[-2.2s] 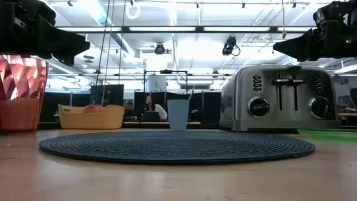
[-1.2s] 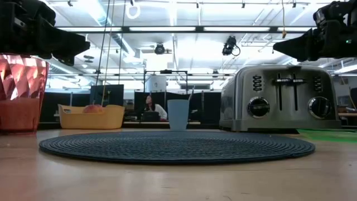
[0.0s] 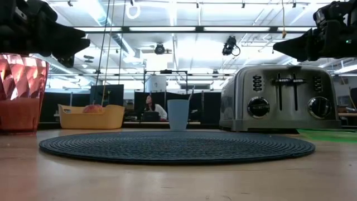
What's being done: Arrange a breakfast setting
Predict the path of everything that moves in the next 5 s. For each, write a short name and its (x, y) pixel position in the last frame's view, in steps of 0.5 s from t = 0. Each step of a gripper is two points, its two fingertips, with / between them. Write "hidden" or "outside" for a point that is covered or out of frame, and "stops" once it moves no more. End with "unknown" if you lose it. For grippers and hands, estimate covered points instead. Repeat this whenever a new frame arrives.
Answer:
robot's left gripper: (91, 44)/(85, 36) (93, 35)/(88, 26) (101, 20)/(96, 10) outside outside outside outside outside stops
robot's right gripper: (271, 48)/(270, 49) (271, 48)/(270, 49) (271, 48)/(270, 49) (271, 39)/(271, 40) (279, 5)/(278, 9) outside outside outside outside outside outside

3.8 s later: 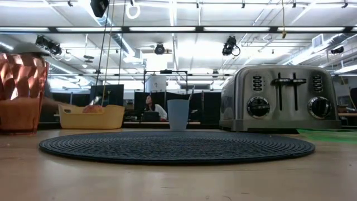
blue patterned bowl: hidden hidden hidden hidden hidden hidden hidden (321, 102) (253, 102) (203, 96) (182, 94)
robot's right gripper: outside outside outside outside outside outside outside outside (283, 107)/(280, 107) (235, 106)/(232, 106) (208, 106)/(206, 105)

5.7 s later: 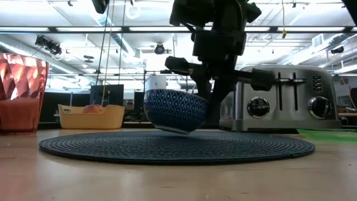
blue patterned bowl: (176, 111) (180, 112) (177, 116) stops
robot's right gripper: (205, 121)/(203, 120) (212, 122)/(209, 121) (212, 122)/(205, 120) (210, 121)/(199, 117) (214, 104)/(204, 100) (264, 68)/(258, 69) (342, 83)/(342, 81) (347, 118)/(350, 110) (338, 136)/(341, 126) (355, 144)/(356, 134) (355, 144)/(355, 143)

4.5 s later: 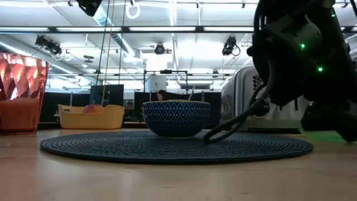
translucent green plate: (339, 135) (338, 129) (337, 123) (330, 97) (334, 59) (245, 44) (108, 70) (89, 102) (88, 109) (84, 116) (84, 127)
robot's right gripper: (356, 143)/outside (354, 144)/(354, 143) (343, 127)/(343, 126) (336, 82)/(336, 82) outside outside (187, 91)/(186, 91) (144, 112)/(144, 112) (142, 120)/(141, 120) (143, 122)/(139, 121) (148, 131)/(144, 129)

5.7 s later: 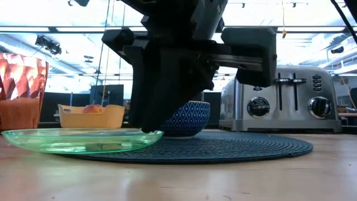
robot's left gripper: outside outside outside outside (133, 15)/(133, 6) (140, 23)/(141, 16) (144, 27)/(146, 20) stops
robot's right gripper: (147, 135)/(136, 130) (148, 49)/(143, 48) (182, 35)/(183, 38) (190, 21)/(195, 26) (232, 23)/(240, 26) (273, 50)/(281, 48) (279, 72)/(287, 71) (280, 75)/(286, 74) (283, 75)/(285, 75) (284, 71)/(285, 71) (285, 60)/(286, 60)

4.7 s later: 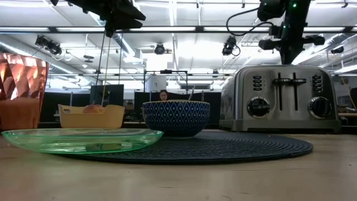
slice of toast: hidden (285, 61) (258, 42) (216, 22) (167, 8) (130, 25) (93, 42) (87, 72) (89, 90) (92, 89) (85, 98)
robot's left gripper: (144, 26)/(146, 19) (145, 22)/(147, 14) (149, 5)/outside outside outside outside outside outside outside outside outside
robot's right gripper: (284, 68)/(285, 68) (282, 51)/(283, 51) (263, 29)/(263, 29) (221, 8)/(222, 8) outside outside outside (94, 63)/(94, 62) (99, 70)/(99, 69) (100, 69)/(100, 68) (95, 77)/(94, 75)

